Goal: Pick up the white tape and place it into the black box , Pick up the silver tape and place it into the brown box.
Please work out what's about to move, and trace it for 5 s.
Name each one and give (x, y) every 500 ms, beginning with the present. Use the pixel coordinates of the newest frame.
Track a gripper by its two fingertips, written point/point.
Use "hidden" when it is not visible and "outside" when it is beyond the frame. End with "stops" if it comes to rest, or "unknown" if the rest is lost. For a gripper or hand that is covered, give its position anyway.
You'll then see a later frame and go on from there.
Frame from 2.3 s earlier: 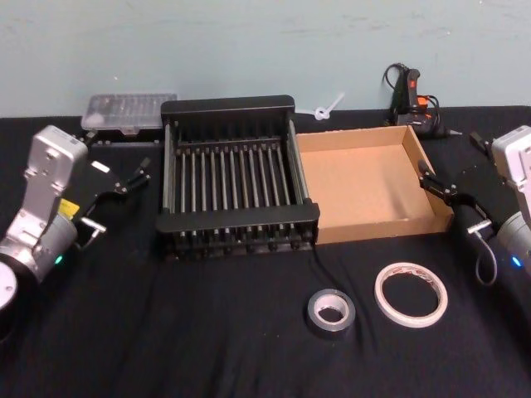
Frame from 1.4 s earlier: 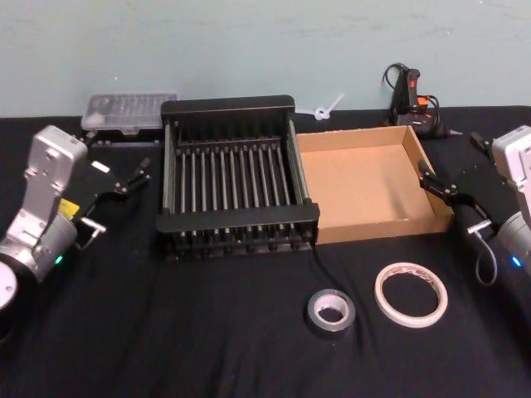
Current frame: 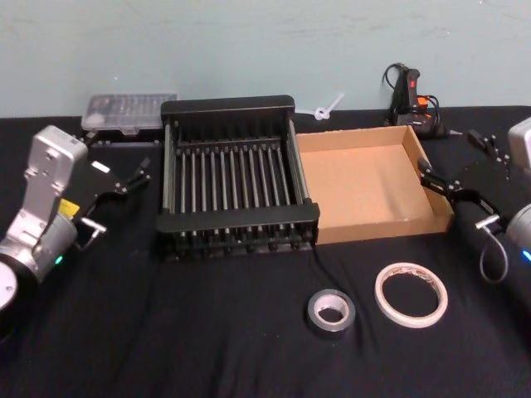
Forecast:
robot's right gripper: (420, 158)/(467, 135) (420, 171)/(463, 148) (414, 216)/(454, 190) (408, 251)/(445, 225) (404, 266)/(439, 238) (403, 275)/(437, 247) (403, 279)/(437, 251) (399, 279)/(432, 251) (397, 282)/(429, 254) stops

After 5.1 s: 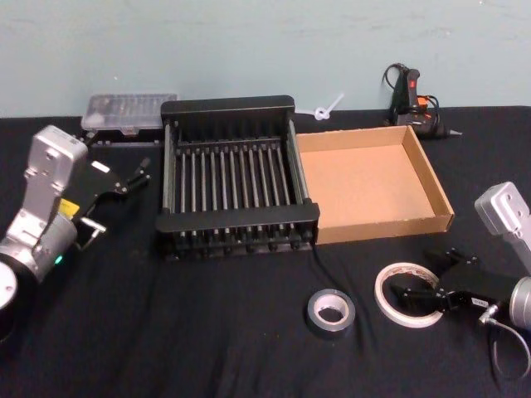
white tape roll: (411, 295) (411, 295) (411, 295) (409, 295) (401, 295) (401, 293) (398, 284) (382, 250) (366, 217) (342, 191) (305, 176)
robot's right gripper: (396, 284)/(428, 256) (396, 284)/(428, 255) (397, 282)/(427, 256) (404, 276)/(420, 262) (412, 271)/(416, 268) (412, 271)/(416, 268) (411, 262)/(415, 259) (402, 229)/(406, 226) (386, 188)/(390, 185) (353, 165)/(357, 161) (314, 153)/(318, 149)

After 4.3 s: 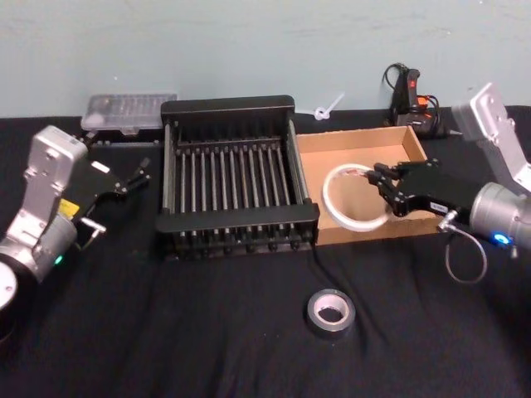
white tape roll: (357, 197) (320, 182) (286, 169) (267, 163) (263, 165) (264, 181) (265, 191) stops
robot's right gripper: (369, 173)/(373, 169) (328, 158)/(332, 155) (295, 142)/(299, 138) (273, 138)/(277, 134) (272, 137)/(275, 133) (265, 142)/(278, 127) (259, 150)/(284, 119) (271, 144)/(302, 111) (311, 161)/(344, 128) (332, 211)/(364, 176) (329, 264)/(357, 228)

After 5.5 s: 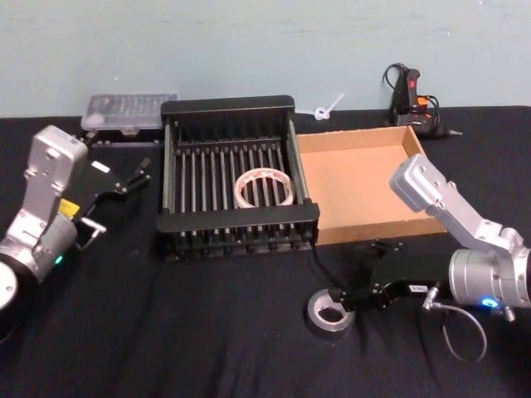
silver tape roll: (331, 313) (331, 313) (331, 313) (331, 313) (331, 313) (332, 312) (334, 310) (335, 307) (348, 270) (367, 211) (374, 183)
robot's right gripper: (329, 292)/(354, 255) (325, 301)/(349, 263) (323, 307)/(347, 269) (323, 309)/(346, 271) (323, 309)/(347, 271) (326, 303)/(343, 276) (333, 293)/(339, 285) (335, 292)/(339, 286) (345, 261)/(350, 255) (377, 188)/(383, 183) (379, 165)/(386, 161)

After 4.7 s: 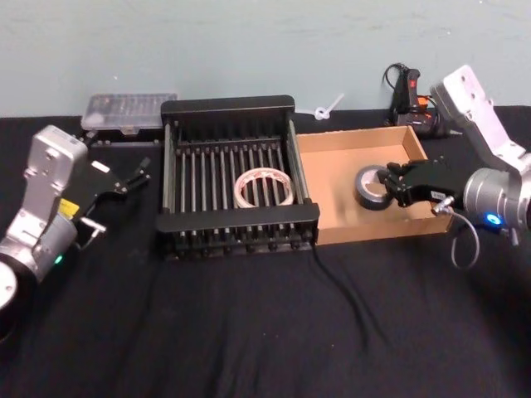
robot's right gripper: (381, 173)/(388, 169) (377, 164)/(384, 160) (378, 163)/(384, 160) (372, 166)/(386, 158) (363, 171)/(395, 153) (368, 160)/(409, 139) (393, 161)/(441, 141) (405, 183)/(455, 165) stops

